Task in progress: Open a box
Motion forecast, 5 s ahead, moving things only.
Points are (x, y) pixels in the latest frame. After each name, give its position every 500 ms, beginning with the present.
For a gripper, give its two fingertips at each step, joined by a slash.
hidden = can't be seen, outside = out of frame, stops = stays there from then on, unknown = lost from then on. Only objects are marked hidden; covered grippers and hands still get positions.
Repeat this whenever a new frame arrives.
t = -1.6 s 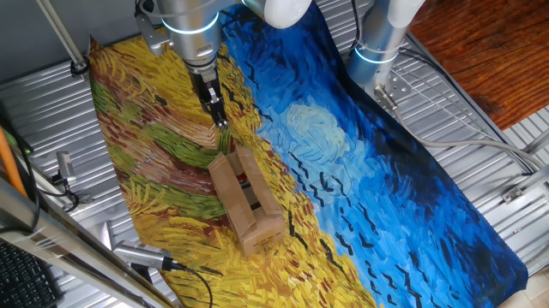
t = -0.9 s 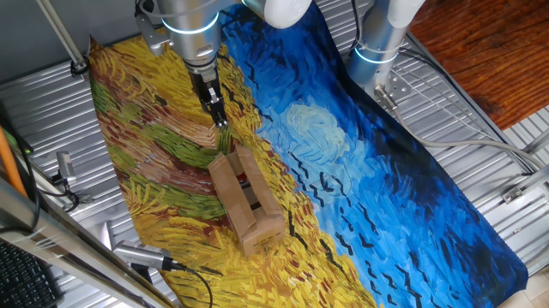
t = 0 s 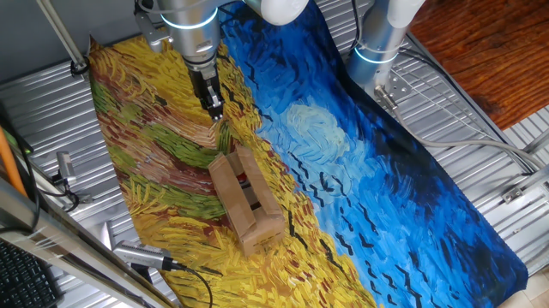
gripper: (215, 121)/(207, 106) (211, 115)/(211, 113) (212, 114)/(212, 114) (212, 106)/(212, 106) (209, 86)/(209, 86) (208, 99)/(208, 99) (213, 122)/(213, 122) stops

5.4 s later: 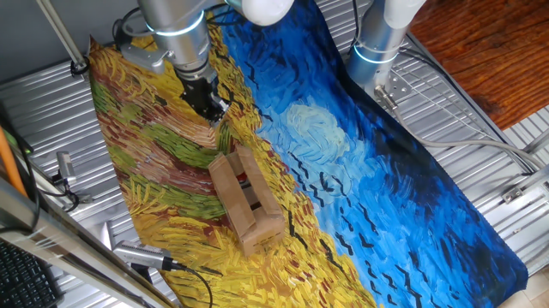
gripper: (213, 124)/(213, 124) (214, 141)/(214, 141) (224, 174)/(224, 174) (242, 180)/(242, 180) (246, 175)/(246, 175) (245, 175)/(245, 175) (246, 174)/(246, 174) (247, 174)/(247, 174) (268, 163)/(268, 163) (269, 170)/(269, 170) (268, 173)/(268, 173)

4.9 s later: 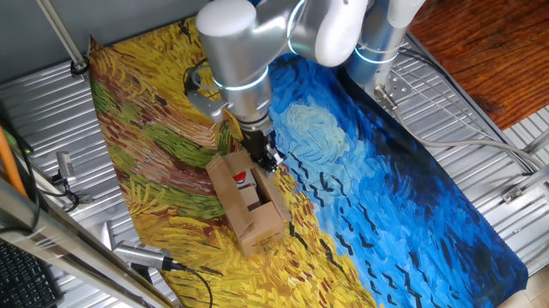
gripper: (268, 174)/(268, 174) (264, 168)/(264, 168) (264, 169)/(264, 169) (263, 170)/(263, 170) (263, 170)/(263, 170) (262, 170)/(262, 170) (249, 178)/(249, 178) (238, 183)/(238, 183) (225, 186)/(225, 186) (212, 191)/(212, 191) (210, 195)/(210, 195)

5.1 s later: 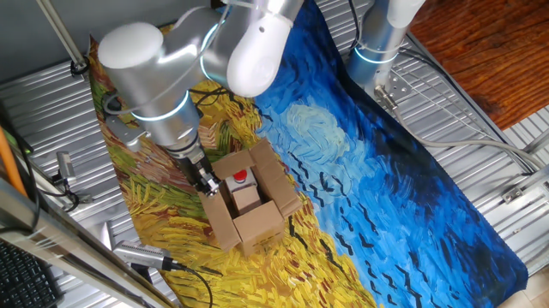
gripper: (210, 195)/(210, 195) (213, 192)/(213, 192) (236, 188)/(236, 188) (247, 190)/(247, 190) (247, 190)/(247, 190) (247, 190)/(247, 190) (247, 189)/(247, 189) (247, 189)/(247, 189) (244, 181)/(244, 181) (240, 173)/(240, 173) (237, 162)/(237, 162)

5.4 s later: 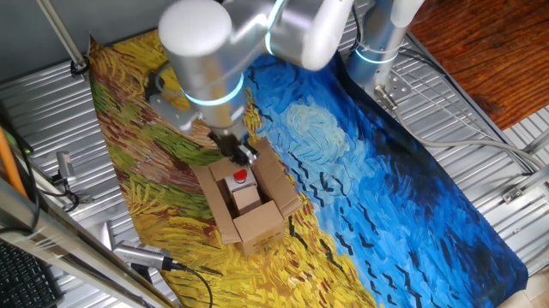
gripper: (237, 161)/(237, 161) (241, 182)/(241, 182) (241, 188)/(241, 188) (238, 184)/(238, 184) (235, 172)/(235, 172) (229, 159)/(229, 159) (220, 153)/(220, 153) (219, 158)/(219, 158) (220, 157)/(220, 157) (225, 163)/(225, 163) (235, 183)/(235, 183)

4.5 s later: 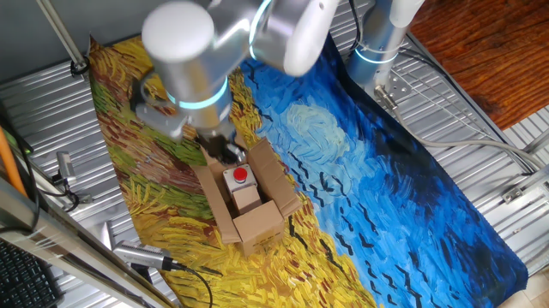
gripper: (225, 163)/(225, 163) (235, 183)/(235, 183) (243, 196)/(243, 196) (243, 196)/(243, 196) (244, 196)/(244, 196) (244, 201)/(244, 201) (248, 209)/(248, 209) (253, 209)/(253, 209) (257, 213)/(257, 213) (251, 205)/(251, 205) (243, 199)/(243, 199)

